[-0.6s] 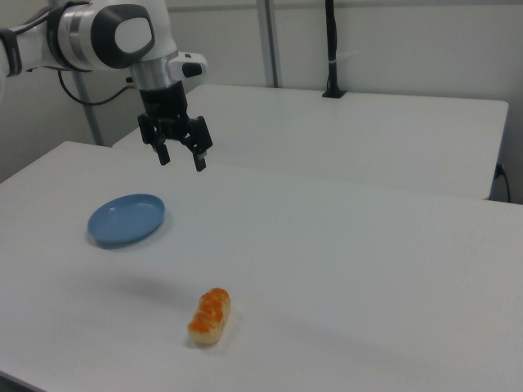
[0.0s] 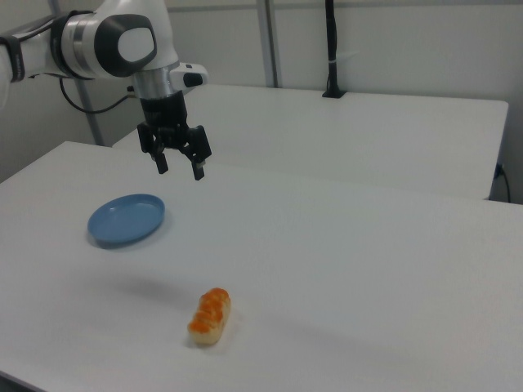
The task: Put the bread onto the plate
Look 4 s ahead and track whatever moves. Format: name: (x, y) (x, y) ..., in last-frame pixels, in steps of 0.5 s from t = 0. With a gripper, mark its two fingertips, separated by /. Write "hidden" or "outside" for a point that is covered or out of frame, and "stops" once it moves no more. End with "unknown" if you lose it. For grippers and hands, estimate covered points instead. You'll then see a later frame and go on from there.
golden bread roll: (210, 316) (210, 316) (210, 316) (211, 315) (214, 312) (211, 302) (164, 235) (137, 205) (132, 215)
gripper: (200, 178)/(167, 173) (195, 184)/(162, 179) (195, 233)/(161, 228) (220, 278)/(180, 278) (225, 312)/(192, 314) (219, 298)/(211, 299) (168, 203)/(158, 203) (137, 204)/(129, 205) (133, 217)/(118, 217)

